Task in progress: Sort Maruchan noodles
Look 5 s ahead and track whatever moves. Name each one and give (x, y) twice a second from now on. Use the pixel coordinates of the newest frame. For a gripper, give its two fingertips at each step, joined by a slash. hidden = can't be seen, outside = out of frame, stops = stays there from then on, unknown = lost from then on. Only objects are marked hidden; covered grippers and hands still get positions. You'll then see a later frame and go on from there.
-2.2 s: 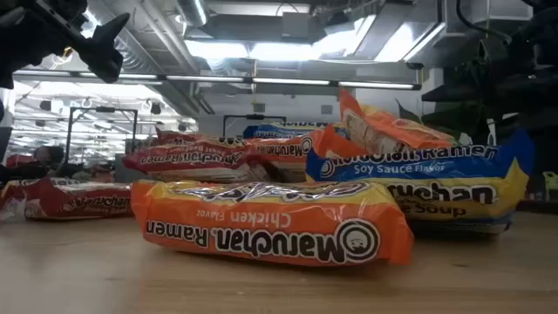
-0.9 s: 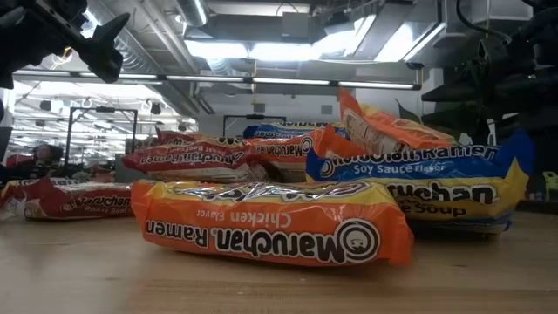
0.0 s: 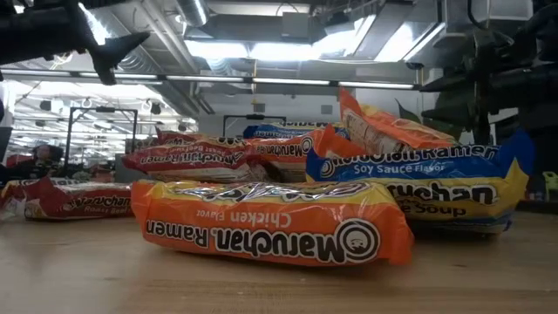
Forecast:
blue ramen packet: (295, 138) (295, 138) (295, 138) (295, 138) (295, 138) (295, 138) (295, 139) (296, 141) (298, 144) (299, 139) (282, 98)
dark red ramen packet: (206, 150) (206, 150) (206, 150) (206, 150) (206, 150) (206, 150) (206, 151) (209, 153) (218, 157) (224, 158) (224, 158)
red roast beef ramen packet: (195, 164) (195, 164) (195, 164) (195, 164) (195, 164) (195, 164) (195, 164) (196, 165) (199, 169) (205, 170) (205, 170)
robot's left gripper: (150, 34)/outside (149, 36)/(139, 1) outside (216, 25)/outside (273, 91)/(270, 96) (289, 102)/(282, 115) (285, 124)/(274, 142) (278, 132)/(267, 151) (276, 159)/(265, 179) (277, 153)/(272, 165) (268, 104)/(267, 113)
robot's right gripper: (421, 86)/(423, 109) (422, 86)/(423, 111) (427, 54)/(422, 83) (426, 66)/(422, 94) (427, 91)/(426, 116) (427, 93)/(426, 117) stops

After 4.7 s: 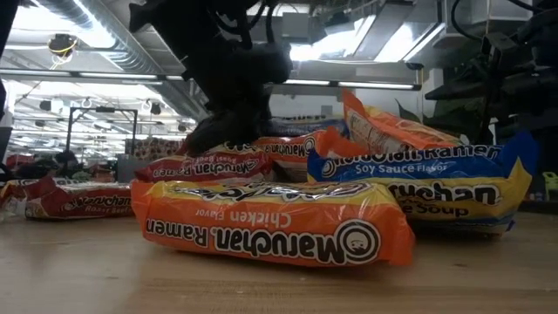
blue ramen packet: (298, 134) (271, 74) (224, 97) (178, 120) (185, 142) hidden hidden hidden hidden hidden hidden
robot's left gripper: (277, 145)/(272, 156) (244, 76)/(244, 84) (170, 99)/(172, 106) (157, 118)/(160, 125) (169, 132)/(169, 139) (160, 151)/(159, 159) (168, 155)/(167, 163) (170, 159)/(169, 169) (169, 158)/(164, 171) (172, 152)/(169, 161) (181, 129)/(172, 119)
robot's right gripper: (426, 94)/(426, 118) (426, 96)/(426, 120) (424, 100)/(425, 123) (424, 104)/(425, 127) stops

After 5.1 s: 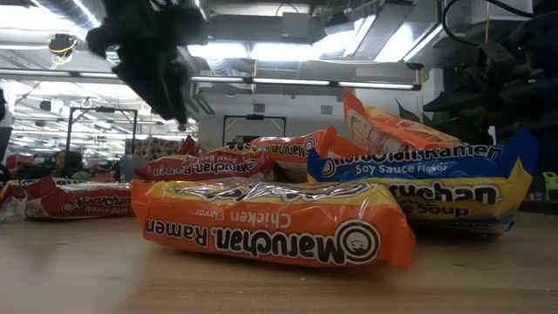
dark red ramen packet: (224, 158) (225, 158) (225, 153) (220, 138) (174, 107) (68, 51) (4, 17) hidden hidden hidden hidden
robot's left gripper: (184, 124)/(170, 121) (193, 146)/(174, 160) (211, 173)/(196, 194) (203, 169)/(198, 178) (178, 113)/(174, 118) (44, 6)/outside outside outside outside stops

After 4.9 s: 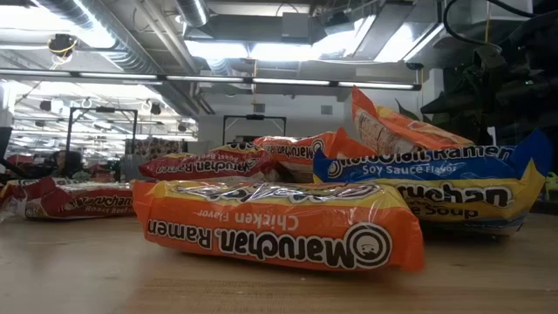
robot's left gripper: outside outside outside outside outside outside outside outside outside (84, 83)/(83, 77) (192, 115)/(195, 108)

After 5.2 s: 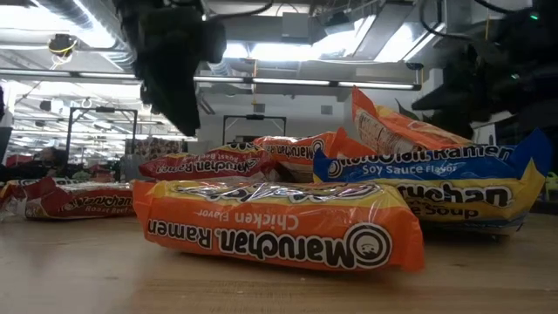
orange ramen packet: (407, 135) (407, 135) (407, 135) (407, 135) (407, 135) (407, 135) (407, 135) (403, 136) (391, 137) (384, 138) (381, 137)
orange ramen packet: (305, 155) (305, 155) (305, 155) (305, 155) (305, 155) (305, 155) (305, 155) (303, 156) (298, 157) (294, 158) (292, 158)
robot's left gripper: (191, 136)/(195, 130) (162, 140)/(173, 127) (190, 122)/(198, 100) (275, 75)/(281, 48) (324, 101)/(332, 72) (332, 120)/(345, 94) (338, 115)/(352, 89) (325, 136)/(342, 113) (322, 144)/(340, 123) (324, 142)/(341, 119) (324, 141)/(342, 118)
robot's right gripper: (411, 102)/(410, 122) (352, 99)/(352, 109) (353, 102)/(344, 102) (460, 114)/(441, 116) (479, 128)/(466, 131) (480, 155)/(469, 157) (494, 161)/(480, 165) (491, 195)/(476, 192) (451, 192)/(443, 187) (432, 188)/(426, 183) (433, 188)/(426, 183)

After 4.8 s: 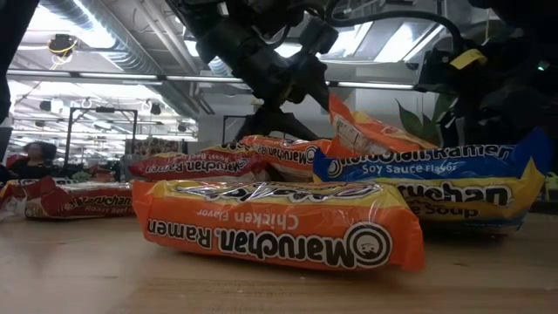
orange ramen packet: (381, 138) (380, 137) (373, 136) (371, 138) (375, 137) (384, 130) (397, 121) (393, 115) (376, 104) (332, 105) (306, 128)
robot's left gripper: (322, 143)/(341, 121) (324, 136)/(342, 111) (327, 129)/(344, 101) (346, 147)/(365, 115) (355, 148)/(373, 116) (358, 143)/(371, 123) (377, 112)/(385, 95) (375, 110)/(379, 100) (363, 79)/(364, 72) (319, 87)/(320, 85) (298, 113)/(298, 112)
robot's right gripper: (433, 188)/(426, 183) (433, 188)/(426, 183) (425, 183)/(418, 177) (422, 180)/(415, 174) (413, 174)/(406, 169) (413, 174)/(405, 168) (420, 166)/(413, 164) (483, 128)/(471, 135) (498, 122)/(486, 132) (495, 121)/(486, 132) (493, 120)/(485, 132)

